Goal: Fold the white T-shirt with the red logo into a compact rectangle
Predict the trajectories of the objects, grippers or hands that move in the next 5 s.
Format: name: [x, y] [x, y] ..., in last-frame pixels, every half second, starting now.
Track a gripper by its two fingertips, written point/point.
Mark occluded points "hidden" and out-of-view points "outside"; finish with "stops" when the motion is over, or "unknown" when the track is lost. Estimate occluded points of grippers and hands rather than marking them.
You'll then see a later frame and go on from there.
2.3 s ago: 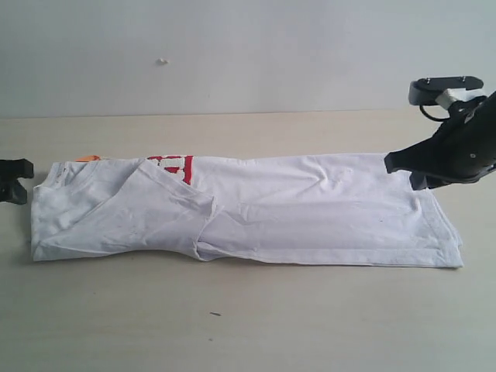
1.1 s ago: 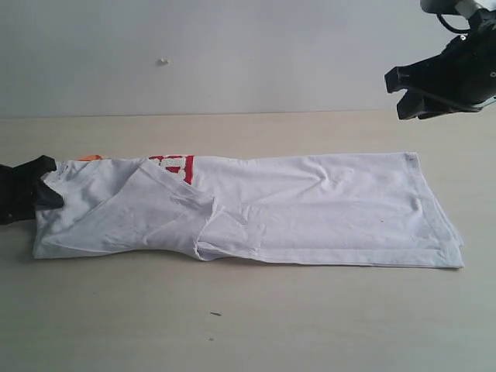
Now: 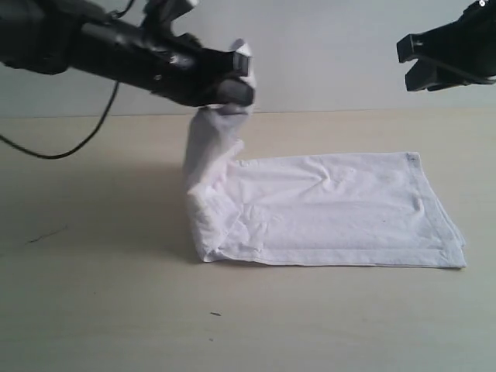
white T-shirt with red logo: [308, 197] [336, 212] [336, 212] [336, 212] [336, 212] [336, 212] [336, 212] [336, 212] [336, 212] [321, 212] [337, 201]
robot's left gripper: [245, 100]/[247, 99] [349, 128]/[393, 129] [266, 95]/[303, 95] [175, 102]/[209, 101] stops
robot's right gripper: [404, 85]/[426, 86] [433, 37]/[469, 39] [445, 153]/[477, 158] [401, 202]/[428, 211] [387, 205]/[412, 215] [390, 208]/[416, 217] [393, 209]/[419, 217] [392, 214]/[418, 223] [388, 214]/[414, 223] [367, 219]/[391, 226] [376, 203]/[380, 204]

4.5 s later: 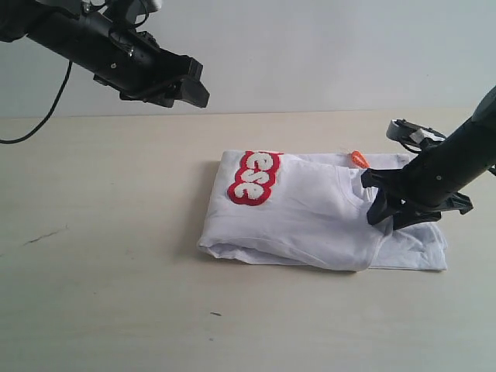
white T-shirt with red logo: [321, 212] [337, 201] [353, 191] [377, 200] [377, 200] [377, 200] [377, 200] [370, 197] [364, 195] [295, 223] [291, 225]
robot's left gripper: [175, 101]/[208, 101] [175, 101]/[208, 101] [175, 101]/[208, 101] [175, 101]/[208, 102] [179, 108]/[206, 110] [189, 121]/[190, 121] [166, 103]/[166, 103] [152, 103]/[153, 103] [108, 17]/[108, 17] outside outside
robot's right gripper: [367, 219]/[391, 226] [376, 203]/[380, 204] [428, 129]/[433, 128] [483, 140]/outside [433, 170]/[434, 170] [400, 171]/[400, 171] [399, 173]/[399, 173] [377, 182]/[377, 182] [341, 208]/[342, 208] [266, 230]/[266, 230] [277, 150]/[277, 150]

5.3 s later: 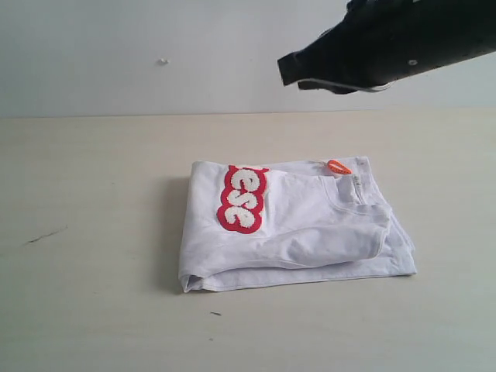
robot's right gripper: [296, 84]/[296, 84] outside outside stops

